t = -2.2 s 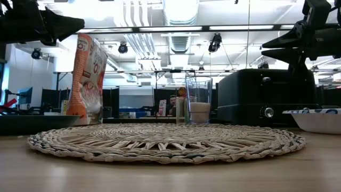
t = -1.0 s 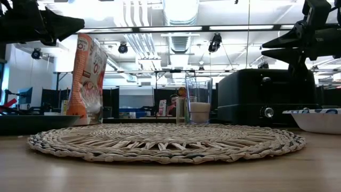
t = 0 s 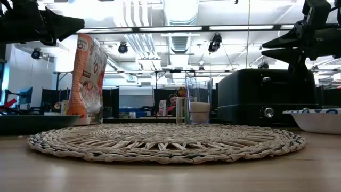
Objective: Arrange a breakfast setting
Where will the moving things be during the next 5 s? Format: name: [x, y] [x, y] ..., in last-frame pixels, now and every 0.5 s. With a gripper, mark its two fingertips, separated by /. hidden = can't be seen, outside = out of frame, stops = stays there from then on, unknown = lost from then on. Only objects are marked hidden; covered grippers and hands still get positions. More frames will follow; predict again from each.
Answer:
robot's left gripper: [84, 26]/[84, 23] [84, 26]/[84, 23] [84, 26]/[84, 23] [84, 26]/[84, 23] [84, 26]/[84, 23] [84, 25]/[83, 22] [83, 24]/[83, 20] [87, 32]/[89, 28] [93, 33]/[97, 28] [88, 52]/[93, 49] [88, 56]/[96, 52]

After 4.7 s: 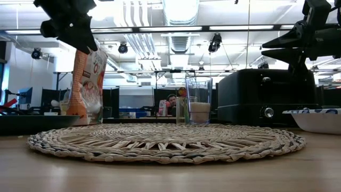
dark green plate: [34, 125] [34, 125] [34, 125] [34, 125] [34, 125] [33, 123] [56, 109] [91, 102] [125, 102] [124, 108] [124, 114]
robot's left gripper: [90, 53]/[96, 51] [82, 61]/[90, 55] [34, 82]/[36, 76] [29, 105]/[27, 106] [32, 122]/[29, 129] [29, 128]/[28, 130] [46, 110]/[45, 110] [112, 75]/[112, 75] [104, 97]/[104, 97] [105, 99]/[102, 100] [111, 94]/[104, 96]

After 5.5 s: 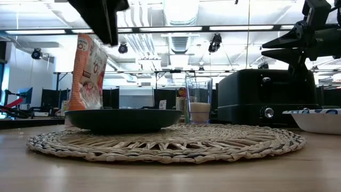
white paper bowl with blue patterned rim: [324, 121] [324, 121] [324, 121] [324, 121] [324, 121] [324, 121] [324, 120] [324, 119] [323, 118] [289, 101] [254, 89]
robot's left gripper: [112, 44]/[106, 43] [112, 7]/outside [109, 8]/outside [109, 23]/[104, 15] [102, 29]/[96, 22] [95, 37]/[89, 32] [88, 39]/[81, 34] [88, 39]/[80, 34] [89, 38]/[81, 32] [90, 36]/[83, 30] [93, 41]/[86, 35]
robot's right gripper: [263, 55]/[263, 60] [263, 55]/[263, 60] [263, 53]/[262, 57] [261, 54]/[261, 57] [272, 76]/[276, 79] [282, 89]/[288, 91] [292, 105]/[309, 108] [303, 128]/[316, 127] [313, 123]/[315, 123] [291, 97]/[291, 97] [253, 62]/[253, 62]

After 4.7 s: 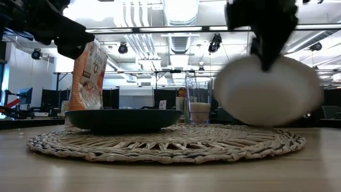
white paper bowl with blue patterned rim: [267, 91] [246, 88] [235, 96] [240, 97] [239, 97] [241, 100] [236, 116] stops
robot's left gripper: [92, 37]/[84, 31] [94, 40]/[87, 33] [95, 35]/[88, 28] [95, 36]/[88, 29] [96, 34]/[89, 27] [97, 30]/[90, 22] [98, 25]/[91, 17] [98, 20]/[92, 12] [101, 12]/[95, 4] stops
robot's right gripper: [262, 71]/[262, 71] [258, 75]/[258, 75] [246, 86]/[246, 86] [250, 86]/[248, 87] [244, 87]/[243, 88] [248, 86]/[248, 87] [252, 80]/[246, 86] [226, 51]/[223, 58] [227, 66]/[225, 69] [212, 70]/[210, 70] [203, 69]/[203, 68]

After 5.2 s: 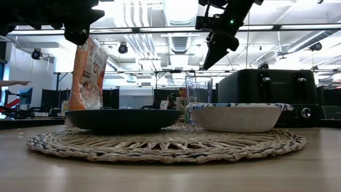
white paper bowl with blue patterned rim: [239, 117] [239, 117] [239, 117] [239, 117] [239, 117] [239, 117] [239, 117] [242, 117] [256, 116] [268, 118] [268, 118]
clear glass of milk: [199, 101] [199, 101] [199, 101] [200, 101] [197, 95] [192, 87] [189, 87] [206, 91] stops
robot's right gripper: [203, 70]/[202, 69] [198, 73]/[198, 72] [197, 82]/[197, 80] [197, 90]/[197, 89] [197, 91]/[197, 90] [190, 75]/[190, 75] [188, 74]/[188, 74] [203, 75]/[203, 75] [205, 72]/[205, 72] [205, 70]/[203, 72] [199, 62]/[198, 64]

